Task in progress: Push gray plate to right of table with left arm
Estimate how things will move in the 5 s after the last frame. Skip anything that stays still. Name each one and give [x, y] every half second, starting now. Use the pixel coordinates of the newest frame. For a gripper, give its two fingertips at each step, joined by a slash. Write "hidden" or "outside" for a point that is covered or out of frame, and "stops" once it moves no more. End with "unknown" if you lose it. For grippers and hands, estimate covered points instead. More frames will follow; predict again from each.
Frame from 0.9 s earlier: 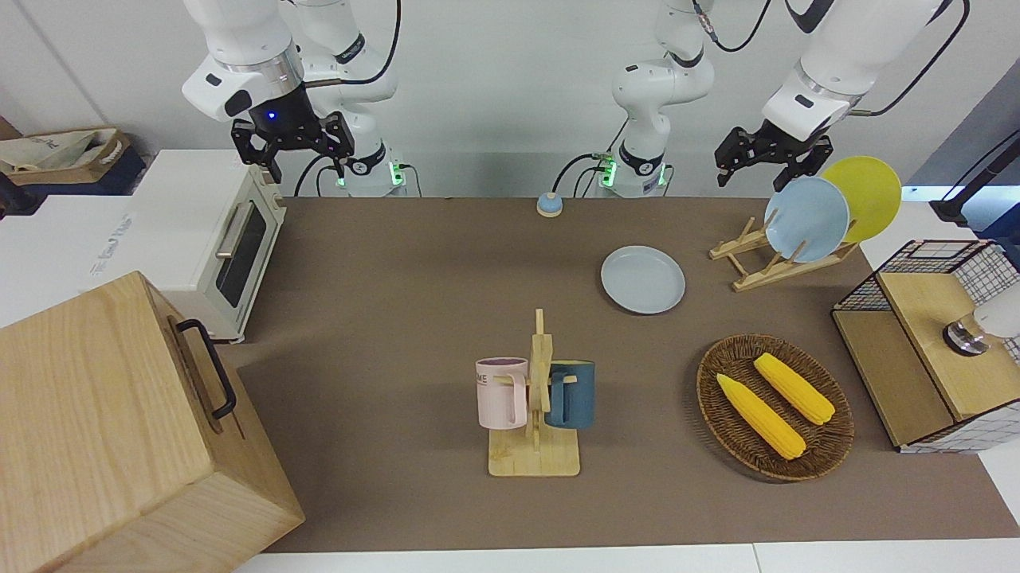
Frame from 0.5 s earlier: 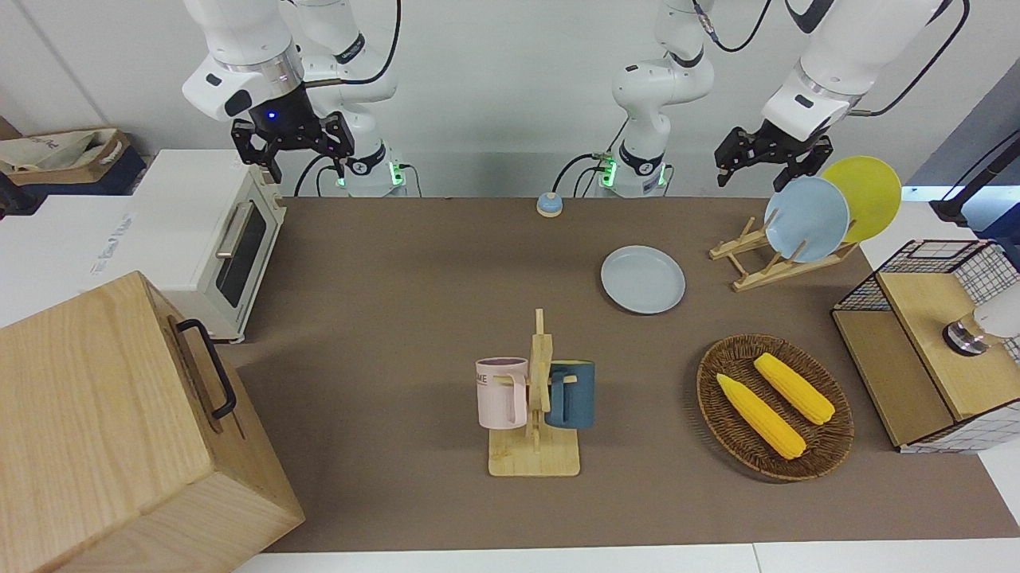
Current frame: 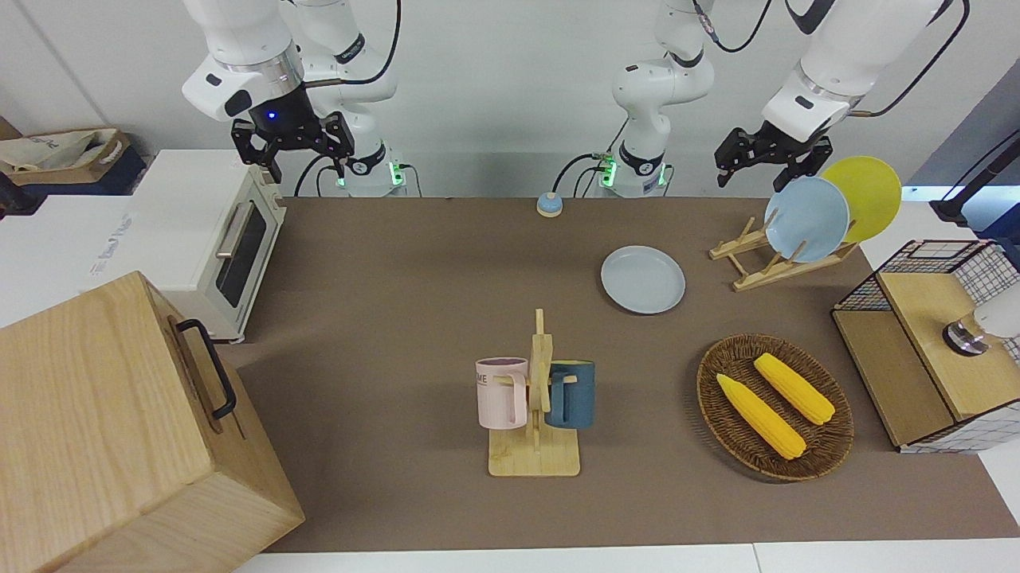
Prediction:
gray plate: [642, 279] [642, 279] [642, 279] [642, 279] [642, 279] [642, 279] [642, 279] [638, 279] [628, 280] [617, 280] [564, 281]
right gripper: [720, 185]/[778, 189] [707, 177]/[761, 180] [693, 207]/[742, 209] [679, 239]/[723, 241] [665, 271]/[704, 272] [663, 274]/[701, 275] [665, 274]/[700, 275] [670, 279]/[675, 280] [659, 280]/[664, 281] [650, 281]/[655, 282] [597, 281]/[602, 281]

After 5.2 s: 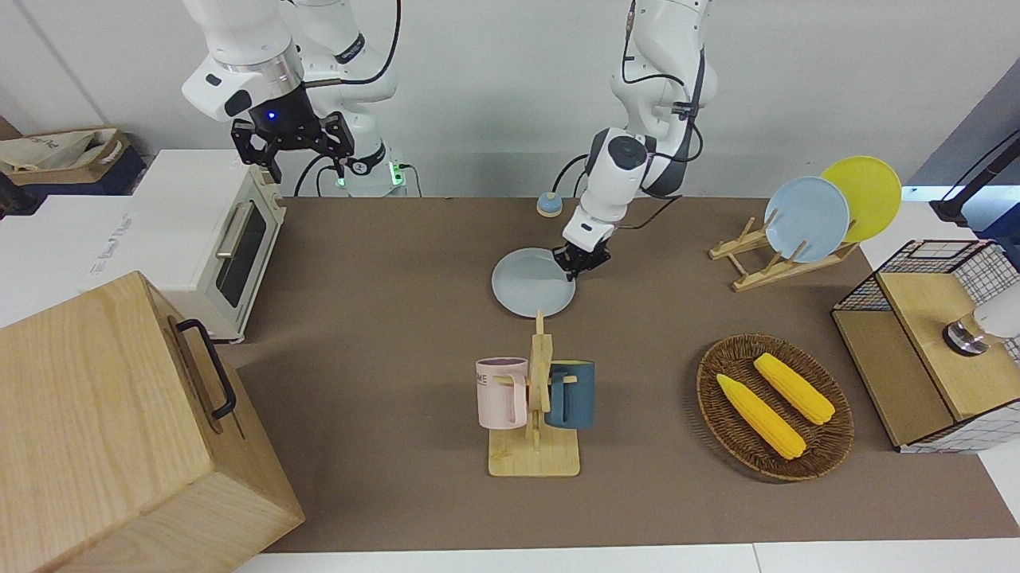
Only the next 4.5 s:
gray plate: [534, 282] [476, 279] [453, 280] [433, 282] [416, 283] stops
right gripper: [567, 280]/[572, 280] [511, 274]/[515, 274] [491, 274]/[506, 273] [474, 274]/[501, 272] [466, 272]/[504, 270] [528, 260]/[573, 260] [606, 247]/[654, 250] [663, 237]/[714, 240] [681, 226]/[732, 231] [695, 218]/[747, 223]

